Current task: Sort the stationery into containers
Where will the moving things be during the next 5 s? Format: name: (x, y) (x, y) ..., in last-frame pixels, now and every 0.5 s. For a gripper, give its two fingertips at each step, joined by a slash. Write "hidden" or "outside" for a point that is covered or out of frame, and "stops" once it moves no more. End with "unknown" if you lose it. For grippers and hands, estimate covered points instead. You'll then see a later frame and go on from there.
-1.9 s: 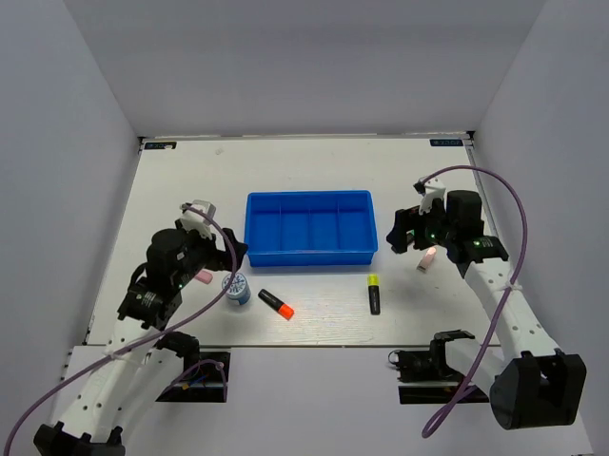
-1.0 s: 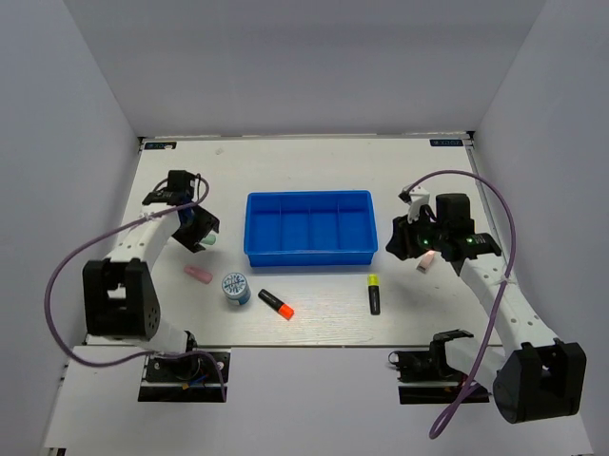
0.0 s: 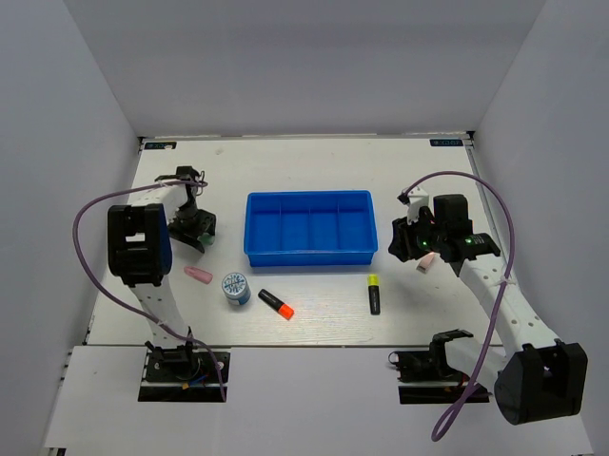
pale green translucent case: (203, 237) (203, 234) (217, 210) (251, 209) (261, 228) (259, 242) stops
pink translucent case: (198, 275) (198, 275) (198, 275) (198, 275) (198, 275) (198, 275) (198, 275) (198, 275) (198, 275) (212, 235) (259, 215)
robot's left gripper: (202, 251)/(211, 236) (202, 246)/(206, 240) (222, 201)/(230, 197) (264, 208)/(273, 208) (260, 214)/(273, 215) (186, 269)/(205, 251) (196, 293)/(209, 273) (194, 289)/(206, 269) (201, 283)/(206, 276) (209, 246)/(216, 241) (266, 211)/(274, 210)
robot's right gripper: (390, 249)/(401, 243) (389, 249)/(401, 243) (389, 249)/(396, 245) (385, 253)/(397, 245) (383, 255)/(399, 244) (384, 254)/(399, 243) (384, 253)/(400, 243) (385, 253)/(401, 242) (385, 252)/(401, 242) (388, 251)/(396, 244) (388, 251)/(390, 250)

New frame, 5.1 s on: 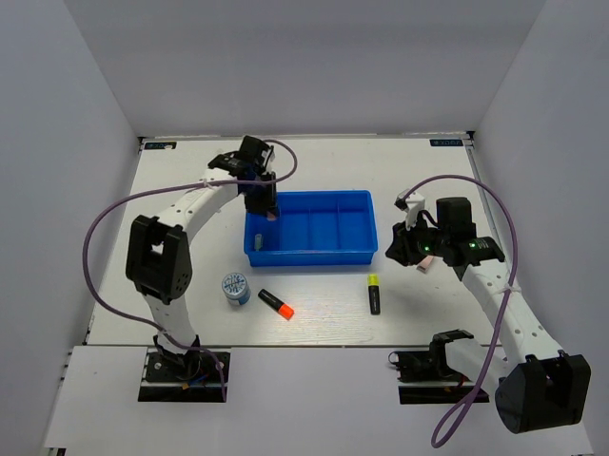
pink and white mini stapler: (427, 259) (427, 259) (427, 259) (427, 259) (427, 259) (425, 259) hidden (353, 202) (288, 206) (297, 217) (299, 232)
robot's left gripper: (268, 214)/(276, 214) (260, 216)/(275, 216) (268, 217)/(269, 217) (227, 251)/(258, 255) (210, 269)/(241, 274) (210, 268)/(241, 273) (210, 269)/(241, 275) (218, 271)/(247, 278) (211, 273)/(241, 277) (213, 276)/(242, 277) (217, 282)/(246, 284)
robot's right gripper: (386, 253)/(392, 248) (380, 258)/(398, 244) (384, 256)/(393, 249) (394, 258)/(415, 248) (418, 257)/(439, 253) (418, 267)/(433, 267) (416, 258)/(424, 259) (352, 213)/(357, 209) (292, 218)/(298, 215) (300, 227)/(307, 224) (294, 232)/(310, 225)

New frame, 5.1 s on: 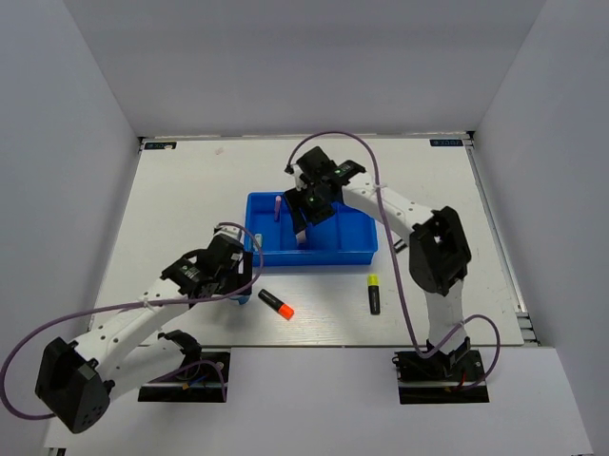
blue jar with patterned lid: (236, 289) (235, 287) (261, 250) (326, 220) (326, 220) (325, 223) (326, 228) stops
robot's left gripper: (217, 283)/(246, 285) (220, 281)/(244, 281) (241, 244)/(267, 246) (313, 210)/(336, 215) (318, 210)/(340, 217) (313, 214)/(334, 220) (310, 212)/(337, 220) (286, 236)/(305, 244) (232, 283)/(258, 287) (229, 297)/(255, 299) (237, 308)/(261, 307)
robot's right gripper: (296, 231)/(312, 224) (316, 223)/(335, 214) (348, 230)/(348, 230) (387, 249)/(387, 249) (389, 246)/(409, 238) (389, 251)/(412, 235) (397, 248)/(409, 229) (425, 238)/(422, 222) (419, 245)/(414, 229) (416, 243)/(410, 229) (416, 254)/(413, 247)

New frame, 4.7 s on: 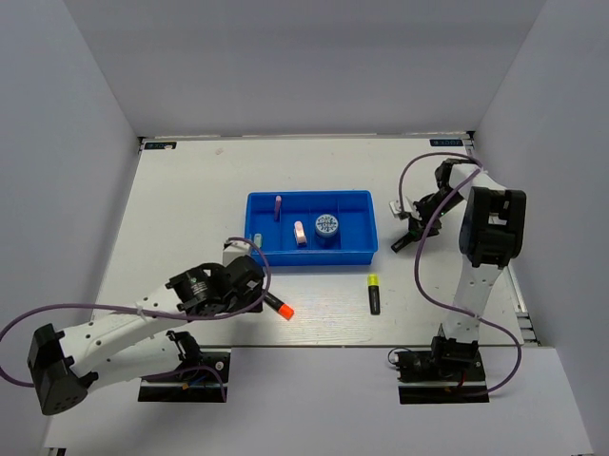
green-capped black highlighter: (407, 239) (405, 256) (402, 255) (375, 222) (357, 210) (355, 225) (354, 235) stops
orange-capped black highlighter: (276, 304) (276, 304) (276, 304) (276, 304) (276, 304) (276, 304) (276, 304) (277, 304) (281, 309) (317, 287) (348, 241)
robot's left gripper: (234, 301)/(259, 302) (243, 307)/(267, 305) (259, 301)/(284, 297) (256, 304)/(281, 295) (252, 303)/(280, 291) (262, 301)/(287, 289) (267, 302)/(280, 294) (268, 304)/(283, 296) (273, 307)/(281, 303) (314, 286)/(325, 286) (355, 223)/(365, 223)
robot's right gripper: (414, 242)/(410, 232) (415, 260)/(412, 253) (411, 259)/(410, 251) (374, 218)/(379, 214) (354, 217)/(361, 217) (352, 221)/(365, 221) (358, 209)/(377, 208) (367, 214)/(387, 214) (382, 216)/(387, 216) (379, 248)/(398, 245) (383, 265)/(400, 260)

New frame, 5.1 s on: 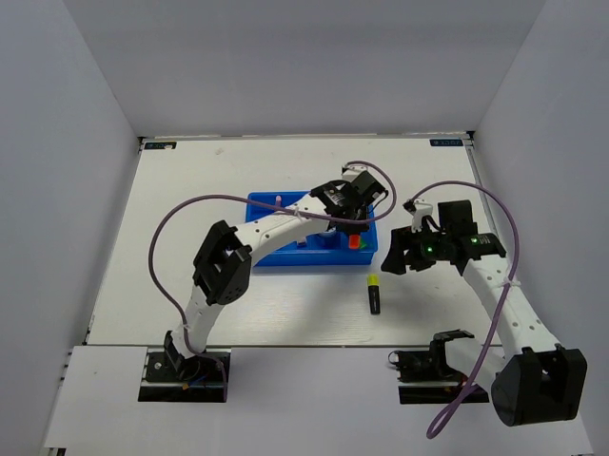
yellow-capped black highlighter: (374, 294) (374, 294) (374, 294) (374, 294) (374, 292) (374, 292) (370, 292) (357, 277) (346, 254) (352, 228) (352, 223)
robot's left gripper: (351, 226)/(360, 226) (348, 220)/(360, 219) (340, 216)/(362, 217) (227, 256)/(256, 257) (203, 279)/(232, 277) (203, 280)/(231, 278) (199, 281)/(228, 278) (199, 282)/(228, 279) (202, 280)/(231, 278) stops
robot's right gripper: (382, 267)/(401, 261) (381, 272)/(403, 265) (379, 287)/(397, 280) (372, 302)/(389, 295) (364, 294)/(379, 289) (362, 292)/(375, 286) (359, 286)/(366, 283) (346, 306)/(350, 301) (340, 229)/(346, 224) (347, 210)/(354, 207) (343, 216)/(362, 209)

